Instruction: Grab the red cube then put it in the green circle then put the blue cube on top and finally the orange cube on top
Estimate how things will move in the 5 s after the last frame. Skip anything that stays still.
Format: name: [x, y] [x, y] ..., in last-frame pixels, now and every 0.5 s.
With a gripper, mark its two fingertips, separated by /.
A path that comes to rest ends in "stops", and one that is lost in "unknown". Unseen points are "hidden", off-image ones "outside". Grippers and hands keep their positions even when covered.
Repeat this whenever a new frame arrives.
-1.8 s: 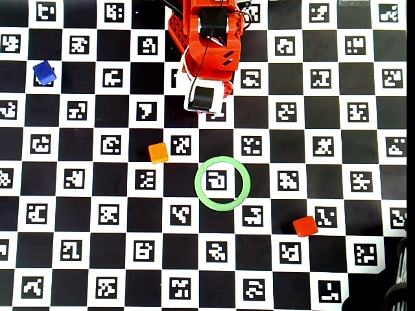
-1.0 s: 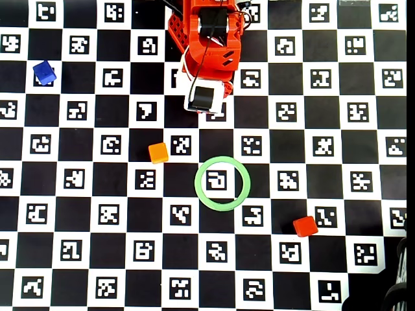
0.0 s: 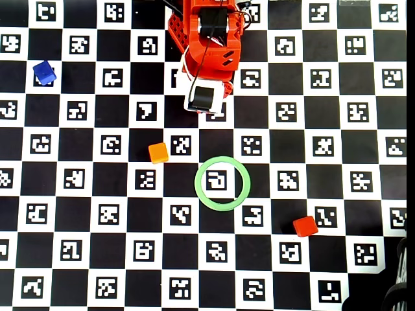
red robot gripper: [213, 83]/[206, 81] [213, 83]/[206, 81] [217, 87]/[211, 84] [222, 91]/[215, 86] [226, 95]/[220, 89] [273, 117]/[259, 102] [312, 177]/[299, 140] [314, 202]/[302, 162] [317, 227]/[304, 183] [319, 252]/[307, 205] [317, 257]/[305, 209]

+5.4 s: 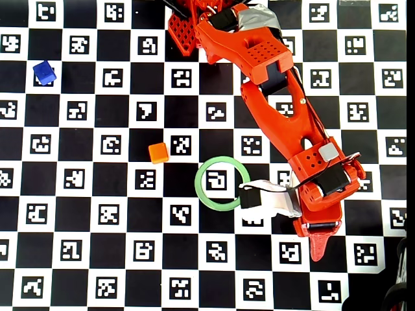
red robot gripper: [316, 260]/[303, 213] [318, 262]/[304, 214] [324, 262]/[304, 214] [328, 262]/[302, 215] [327, 259]/[302, 215] [319, 245]/[302, 215] [311, 236]/[302, 215] [312, 234]/[303, 214] [289, 223]/[281, 201] [265, 207]/[259, 184] [245, 192]/[241, 169]

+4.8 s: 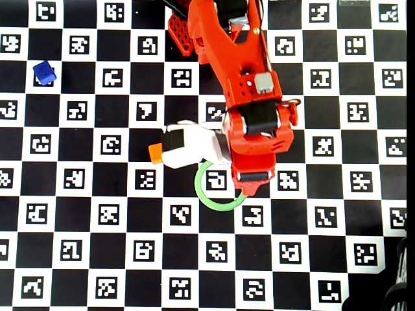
red robot gripper: [248, 193]/[244, 170] [239, 189]/[236, 167] [230, 192]/[228, 170] [229, 195]/[227, 172] [228, 197]/[226, 174] [227, 196]/[225, 173] [227, 195]/[225, 173] [228, 195]/[226, 173] [229, 196]/[226, 172] [229, 204]/[226, 172] [230, 213]/[227, 171]

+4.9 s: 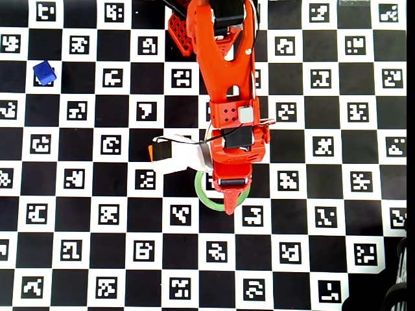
red robot gripper: [230, 214]/[226, 172] [231, 210]/[228, 167] [232, 206]/[229, 162] [229, 200]/[227, 155] [208, 188]/[210, 143] [175, 174]/[180, 129] [124, 155]/[131, 111] [76, 128]/[80, 83] [39, 109]/[42, 64] [31, 98]/[34, 54] [36, 98]/[36, 54]

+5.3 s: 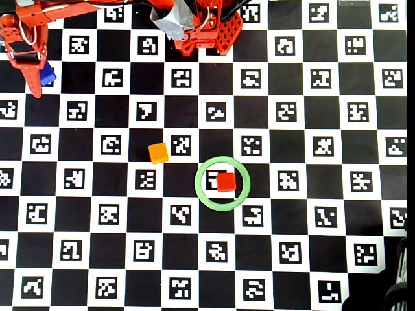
blue cube: [45, 73] [45, 73] [45, 73] [45, 73] [45, 73] [45, 73] [45, 72] [45, 71] [51, 70] [61, 68] [69, 74]
red robot gripper: [38, 98]/[37, 54] [38, 100]/[37, 56] [37, 102]/[37, 58] [36, 104]/[37, 60] [46, 103]/[39, 61] [55, 102]/[41, 61] [53, 94]/[41, 61] [51, 86]/[41, 61] [56, 82]/[47, 60] [67, 81]/[56, 59] [75, 86]/[67, 64]

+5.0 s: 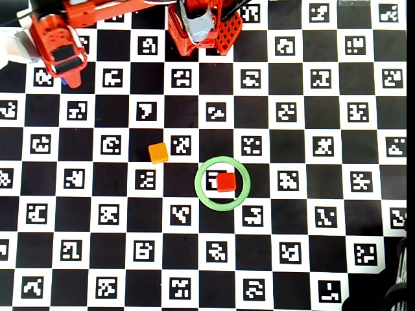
blue cube: [69, 74] [100, 116] hidden hidden hidden hidden hidden hidden hidden hidden hidden
red robot gripper: [75, 86]/[67, 64] [104, 129]/[106, 105] [152, 151]/[152, 128] [199, 173]/[198, 150] [226, 192]/[225, 169] [227, 198]/[226, 175] [234, 195]/[231, 173] [237, 194]/[233, 171] [237, 193]/[233, 171] [236, 195]/[232, 172] [234, 196]/[230, 174]

